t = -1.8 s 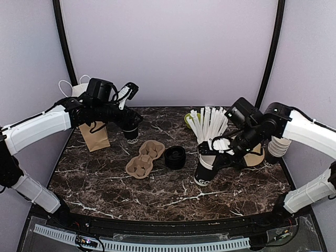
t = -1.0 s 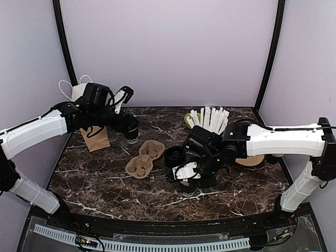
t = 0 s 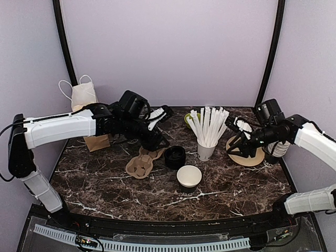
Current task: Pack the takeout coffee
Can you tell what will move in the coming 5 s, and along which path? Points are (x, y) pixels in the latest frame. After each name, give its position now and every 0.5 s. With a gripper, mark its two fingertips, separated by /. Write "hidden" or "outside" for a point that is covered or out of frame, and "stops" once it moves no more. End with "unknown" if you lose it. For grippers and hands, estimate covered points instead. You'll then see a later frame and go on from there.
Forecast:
black plastic lid: (175, 154) (175, 154) (175, 154) (175, 154) (175, 154) (175, 154) (175, 154) (176, 153) (177, 141) (180, 112) (187, 92)
left gripper: (161, 149)/(169, 144) (168, 158)/(176, 152) (171, 161)/(180, 155) (171, 160)/(180, 154) (171, 159)/(179, 154) (172, 159)/(179, 154) (173, 159)/(179, 154) (174, 157)/(179, 152) (176, 146)/(180, 142) (180, 121)/(183, 119) (189, 102)/(190, 99)
right gripper: (227, 152)/(231, 144) (226, 154)/(230, 146) (225, 154)/(229, 147) (225, 155)/(229, 148) (225, 155)/(228, 148) (225, 155)/(228, 149) (225, 155)/(228, 149) (225, 155)/(228, 149) (224, 150)/(228, 144) (221, 125)/(225, 118) (212, 99)/(216, 93)

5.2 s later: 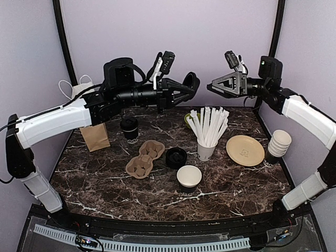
black plastic lid: (191, 84) (194, 75) (196, 76) (197, 77) (198, 77) (197, 80) (194, 110) (191, 141) (188, 168) (190, 171) (191, 173)
left gripper: (193, 94)/(194, 91) (194, 86)/(195, 82) (196, 86)/(198, 83) (197, 87)/(199, 84) (200, 87)/(202, 83) (202, 96)/(196, 84) (179, 103)/(178, 92) (156, 109)/(159, 101) (136, 115)/(143, 108) (136, 117)/(143, 111) (137, 119)/(143, 112)
right gripper: (207, 88)/(212, 82) (196, 89)/(205, 79) (196, 90)/(203, 77) (199, 88)/(202, 77) (201, 88)/(202, 77) (201, 86)/(202, 81) (196, 115)/(198, 110) (191, 147)/(195, 139) (187, 174)/(192, 165) (188, 176)/(194, 167) (189, 178)/(195, 170)

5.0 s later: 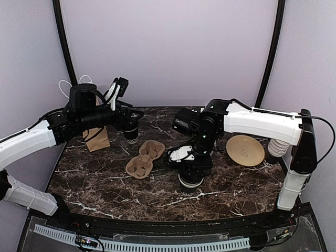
left gripper: (137, 119)/(143, 112) (138, 121)/(144, 115) (139, 124)/(145, 117) (152, 138)/(159, 133) (170, 154)/(176, 148) (181, 163)/(187, 158) (181, 164)/(186, 159) (181, 164)/(186, 159) (180, 167)/(187, 162) stops
right gripper: (188, 178)/(195, 170) (190, 180)/(197, 172) (190, 178)/(198, 170) (204, 173)/(207, 166) (207, 179)/(209, 171) (205, 181)/(208, 173) (201, 175)/(204, 167) (203, 179)/(205, 170) (201, 180)/(205, 171) stops

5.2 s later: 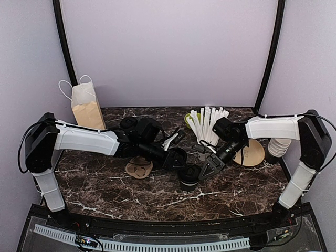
black paper coffee cup: (189, 178) (189, 178) (188, 177) (187, 175) (186, 174) (186, 173) stops
black plastic lid: (190, 172) (190, 172) (188, 170) (187, 168) (186, 167) (186, 166) stops
left gripper: (180, 170)/(186, 165) (180, 170)/(186, 165) (179, 168)/(186, 163) (179, 165)/(187, 158) (178, 164)/(187, 157) (175, 167)/(183, 161) (180, 164)/(189, 156) (179, 166)/(188, 160) (178, 167)/(187, 160) (178, 167)/(187, 160) (177, 155)/(185, 148)
right gripper: (199, 180)/(203, 170) (199, 180)/(203, 170) (199, 176)/(202, 167) (200, 173)/(202, 164) (198, 172)/(201, 163) (197, 167)/(201, 159) (205, 167)/(208, 160) (199, 177)/(202, 168) (197, 176)/(200, 166) (195, 175)/(198, 165) (199, 165)/(202, 154)

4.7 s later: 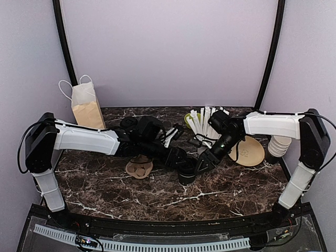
black paper coffee cup: (187, 172) (187, 171) (187, 171) (187, 171) (187, 171) (187, 171) (197, 169) (212, 166) (227, 162) (233, 157) (233, 150)
black plastic lid: (187, 165) (188, 164) (188, 164) (188, 164) (188, 164) (188, 164) (198, 162) (214, 158) (230, 155) (236, 150) (236, 143)
left gripper: (178, 167)/(186, 161) (176, 146)/(185, 140) (150, 129)/(158, 122) (137, 120)/(145, 114) (136, 118)/(144, 112) (136, 118)/(144, 112) (135, 117)/(143, 112) stops
right gripper: (195, 174)/(198, 164) (201, 159)/(205, 148) (195, 159)/(201, 152) (187, 165)/(199, 159) (184, 168)/(198, 164) (184, 169)/(198, 165) (195, 166)/(207, 162) (213, 163)/(222, 157) (231, 160)/(237, 152) (239, 155)/(241, 145) (242, 148)/(237, 137)

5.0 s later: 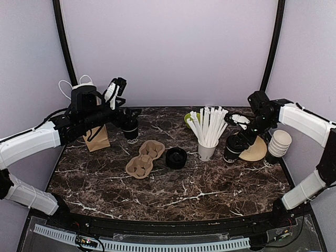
stack of black lids: (176, 158) (176, 158) (176, 158) (176, 158) (176, 158) (176, 158) (176, 158) (176, 158) (176, 158) (179, 159) (183, 159)
brown pulp cup carrier: (145, 159) (145, 159) (145, 159) (145, 159) (145, 159) (145, 159) (145, 159) (145, 159) (145, 159) (153, 170) (162, 181)
left gripper: (133, 116)/(141, 110) (137, 111)/(144, 106) (136, 121)/(143, 115) (106, 103)/(110, 98) (75, 85)/(77, 79) (76, 94)/(77, 89) (126, 106)/(131, 102) (132, 155)/(138, 152) (133, 165)/(138, 162) (144, 183)/(148, 179) (158, 197)/(162, 194)
right gripper: (242, 148)/(237, 137) (244, 148)/(236, 137) (246, 144)/(239, 137) (226, 145)/(223, 135) (205, 145)/(207, 133) (195, 152)/(198, 139) (191, 153)/(196, 140) (196, 159)/(198, 146) (197, 162)/(198, 150) (197, 164)/(198, 152) (197, 164)/(198, 152)

